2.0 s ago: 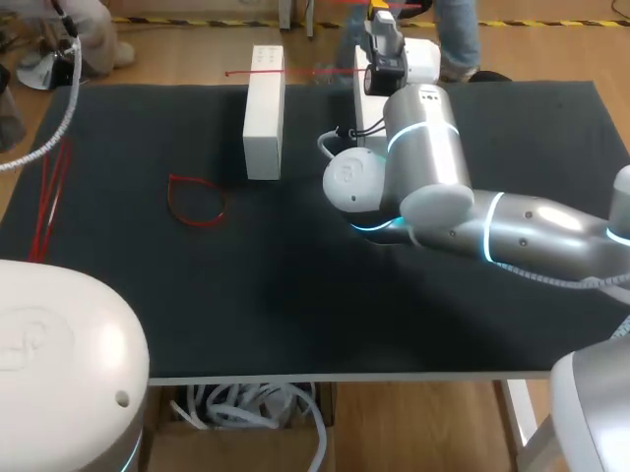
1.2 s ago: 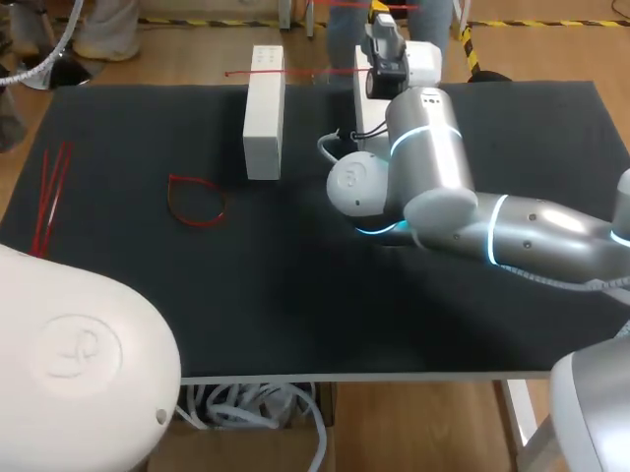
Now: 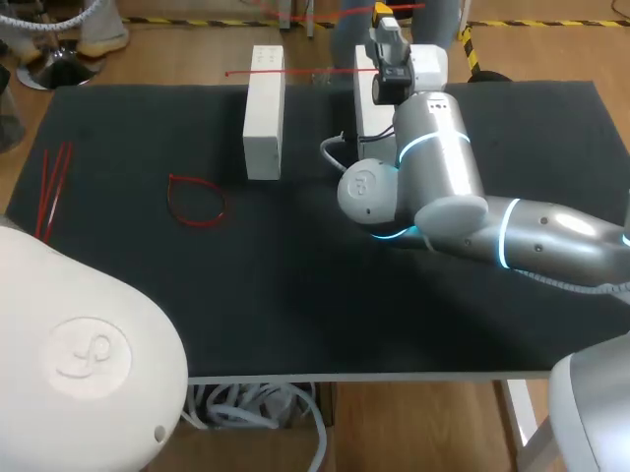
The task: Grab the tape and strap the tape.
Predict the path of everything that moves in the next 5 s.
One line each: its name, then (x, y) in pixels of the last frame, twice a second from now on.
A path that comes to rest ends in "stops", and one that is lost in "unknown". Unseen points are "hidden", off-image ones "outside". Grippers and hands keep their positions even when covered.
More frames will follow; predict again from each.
red zip tie: (326, 13) (327, 17) (327, 18) (327, 18) (324, 17) (313, 12) (298, 3) stops
robot's right gripper: (378, 13) (380, 15) (379, 15) (379, 16) (377, 16) outside outside outside stops

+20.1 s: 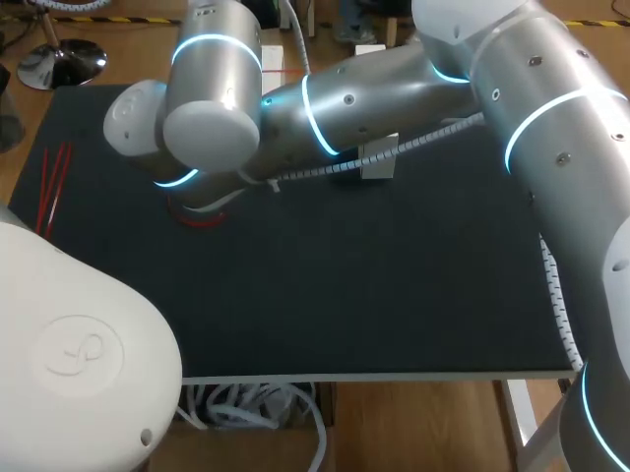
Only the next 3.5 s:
robot's left gripper: outside outside outside outside outside outside (164, 6) (142, 54)

